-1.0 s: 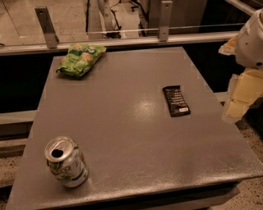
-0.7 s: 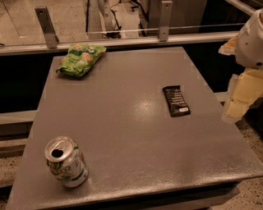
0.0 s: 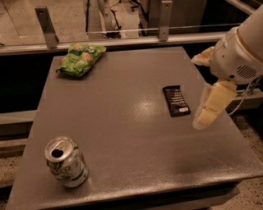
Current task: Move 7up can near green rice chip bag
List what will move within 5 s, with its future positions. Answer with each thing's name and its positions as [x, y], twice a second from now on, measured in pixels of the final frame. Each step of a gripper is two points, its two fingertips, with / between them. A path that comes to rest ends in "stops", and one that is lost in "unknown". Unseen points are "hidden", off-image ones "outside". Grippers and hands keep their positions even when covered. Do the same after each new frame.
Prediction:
7up can: [67, 162] [67, 162] [67, 162] [67, 162] [67, 162] [67, 162] [65, 161] [78, 146] [108, 113] [112, 108] [116, 103]
robot gripper: [193, 61]/[197, 126] [152, 74]/[158, 139] [118, 89]/[123, 156] [89, 100]/[93, 173] [74, 110]/[74, 183] [62, 122]/[58, 192] [53, 138]/[46, 183] [69, 124]/[59, 164] [99, 91]/[91, 126] [103, 87]/[95, 120] [108, 82]/[100, 115]

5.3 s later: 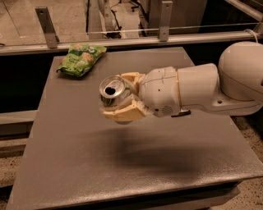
7up can: [118, 100] [124, 83] [129, 67] [131, 54] [124, 49] [117, 50] [111, 53] [108, 55] [105, 56] [103, 57] [102, 58]
robot gripper: [111, 79]/[102, 112] [118, 64]/[110, 93] [125, 50]/[117, 74] [127, 39]/[120, 59] [121, 34]/[113, 51] [114, 36]/[106, 52] [108, 39]/[101, 54] [105, 41]/[98, 55] [103, 40]/[96, 60] [101, 38]/[96, 67] [111, 35]/[104, 70]

